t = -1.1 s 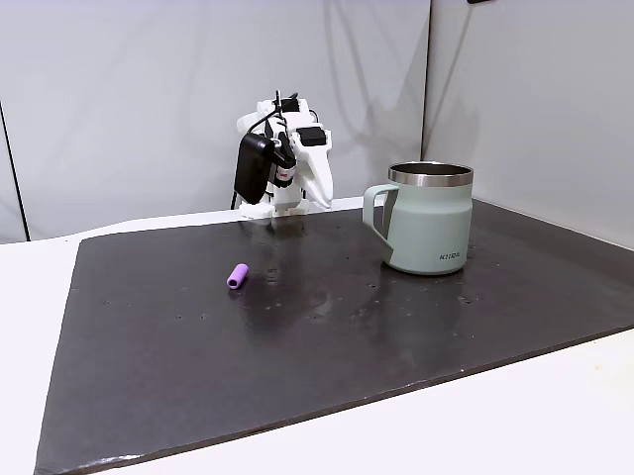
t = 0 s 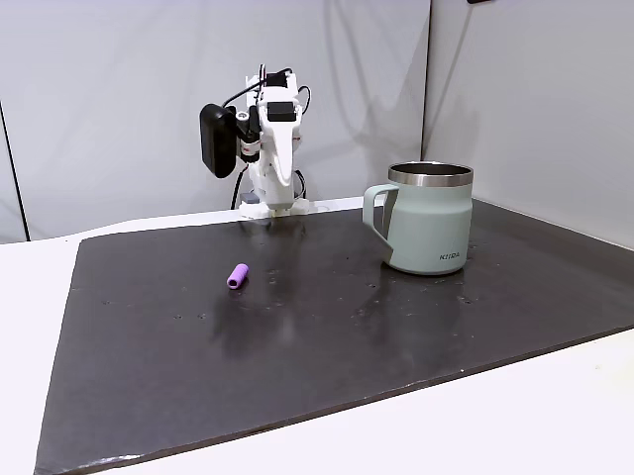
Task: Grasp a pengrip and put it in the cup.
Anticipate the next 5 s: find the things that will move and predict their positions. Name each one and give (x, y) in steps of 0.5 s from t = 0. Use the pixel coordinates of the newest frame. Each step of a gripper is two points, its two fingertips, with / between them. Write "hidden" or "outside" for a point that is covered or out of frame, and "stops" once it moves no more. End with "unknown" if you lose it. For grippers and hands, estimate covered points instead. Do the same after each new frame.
purple pen grip: (238, 276) (238, 276) (238, 276) (238, 276) (238, 276) (237, 276) (236, 276) (235, 276) (241, 265) (301, 200) (366, 138)
white robot gripper: (284, 184)/(286, 185) (268, 201)/(269, 203) (259, 223)/(260, 225) (250, 241)/(253, 242) (245, 248)/(255, 246) (232, 238)/(253, 236) (230, 253)/(249, 252) (228, 268)/(246, 268) (236, 266)/(248, 266) (295, 200)/(309, 199) (360, 139)/(374, 136)

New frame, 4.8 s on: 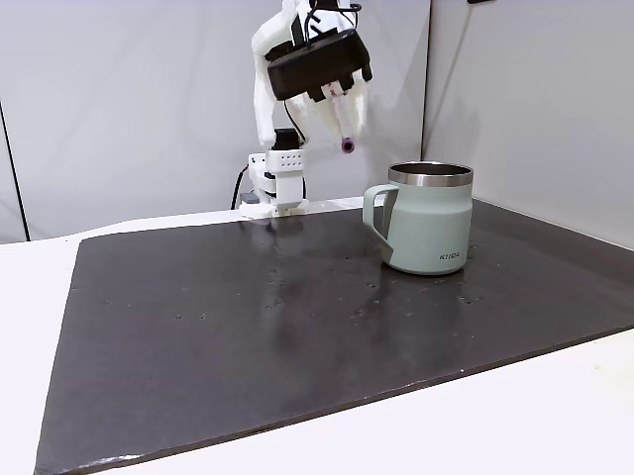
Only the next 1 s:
purple pen grip: (348, 144) (394, 129) (417, 123)
white robot gripper: (342, 144)/(356, 142) (388, 130)/(401, 127) (411, 124)/(423, 121)

